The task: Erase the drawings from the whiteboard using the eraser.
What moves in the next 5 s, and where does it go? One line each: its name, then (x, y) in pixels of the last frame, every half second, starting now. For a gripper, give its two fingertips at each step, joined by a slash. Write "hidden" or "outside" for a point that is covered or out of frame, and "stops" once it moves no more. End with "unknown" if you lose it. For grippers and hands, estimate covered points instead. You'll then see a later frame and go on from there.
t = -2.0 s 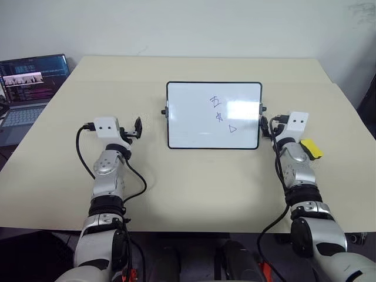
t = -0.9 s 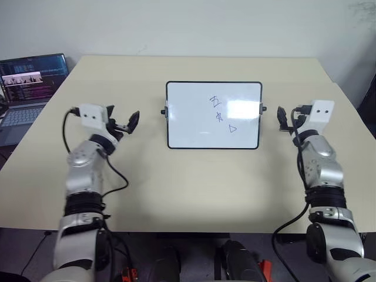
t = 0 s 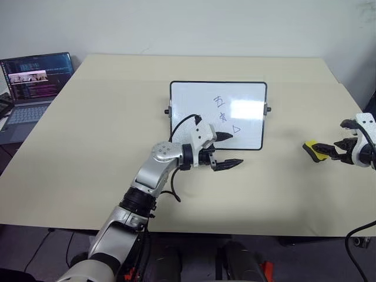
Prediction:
yellow and black eraser: (316, 151) (316, 151) (316, 151) (316, 151) (316, 151) (316, 151) (314, 151) (293, 127) (268, 97) (231, 85) (229, 87)
left gripper: (244, 160)/(233, 136) (246, 172)/(237, 147) (243, 170)/(233, 145) (241, 170)/(232, 146) (241, 171)/(231, 147) (240, 170)/(231, 146) (239, 170)/(230, 146) (221, 155)/(210, 132) (199, 136)/(185, 115) (187, 127)/(171, 107) (187, 129)/(171, 109)
right gripper: (312, 146)/(334, 143) (311, 150)/(331, 147) (305, 153)/(326, 149) (307, 149)/(326, 146) (307, 148)/(318, 146) (307, 149)/(316, 147) (307, 149)/(314, 147) (286, 125)/(295, 122) (260, 96)/(271, 91) (225, 85)/(236, 79) (223, 88)/(233, 82)

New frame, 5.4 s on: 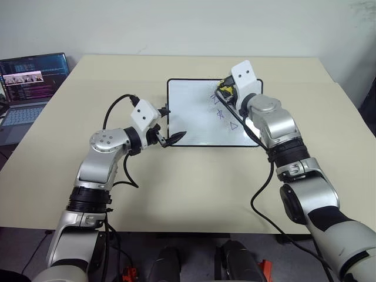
yellow and black eraser: (227, 89) (217, 93) (202, 101) (207, 100) (232, 90) (253, 99) (272, 106) (272, 106) (238, 106) (233, 104) (214, 124)
left gripper: (187, 132)/(171, 111) (187, 132)/(171, 112) (185, 134)/(170, 114) (185, 134)/(169, 113) (185, 132)/(170, 111) (174, 129)/(158, 107) (168, 131)/(152, 108) (167, 133)/(152, 109) (174, 138)/(161, 115) (177, 144)/(164, 122) (177, 143)/(163, 122)
right gripper: (222, 91)/(231, 85) (212, 95)/(221, 88) (196, 104)/(206, 97) (202, 102)/(211, 95) (226, 91)/(235, 85) (247, 100)/(257, 92) (265, 107)/(275, 98) (264, 108)/(275, 98) (233, 108)/(242, 99) (228, 106)/(237, 98) (210, 127)/(219, 118)

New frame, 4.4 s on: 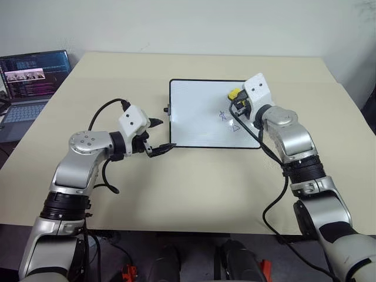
yellow and black eraser: (238, 99) (214, 123) (214, 125) (239, 122) (264, 120) (273, 116) (260, 114) (246, 120) (229, 132) (235, 133) (250, 120)
left gripper: (177, 144)/(164, 122) (177, 143)/(163, 122) (177, 143)/(164, 121) (174, 140)/(161, 118) (170, 138)/(158, 115) (170, 136)/(158, 113) (179, 140)/(167, 117) (188, 146)/(177, 123) stops
right gripper: (233, 101)/(242, 93) (210, 127)/(219, 118) (210, 128)/(219, 119) (234, 125)/(243, 116) (258, 123)/(268, 113) (266, 119)/(277, 109) (254, 117)/(264, 107) (242, 123)/(251, 115) (226, 137)/(234, 127) (232, 137)/(240, 127) (245, 124)/(254, 115)

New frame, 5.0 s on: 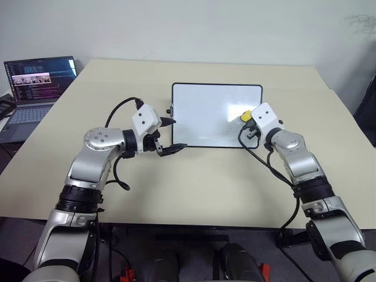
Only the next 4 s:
yellow and black eraser: (250, 120) (238, 143) (297, 109) (325, 156) (326, 155) (327, 155) (326, 155) (324, 157) (323, 158)
left gripper: (187, 145)/(176, 122) (188, 145)/(177, 122) (234, 156)/(225, 130) (256, 173)/(249, 145) (253, 175)/(247, 147) (253, 174)/(246, 147) (251, 173)/(244, 146) (247, 172)/(240, 145) (234, 155)/(224, 129)
right gripper: (245, 124)/(254, 115) (235, 147)/(243, 138) (293, 110)/(304, 104) (318, 155)/(325, 152) (319, 153)/(326, 150) (320, 152)/(328, 150) (319, 147)/(331, 144) (316, 137)/(336, 135) (311, 114)/(337, 112)

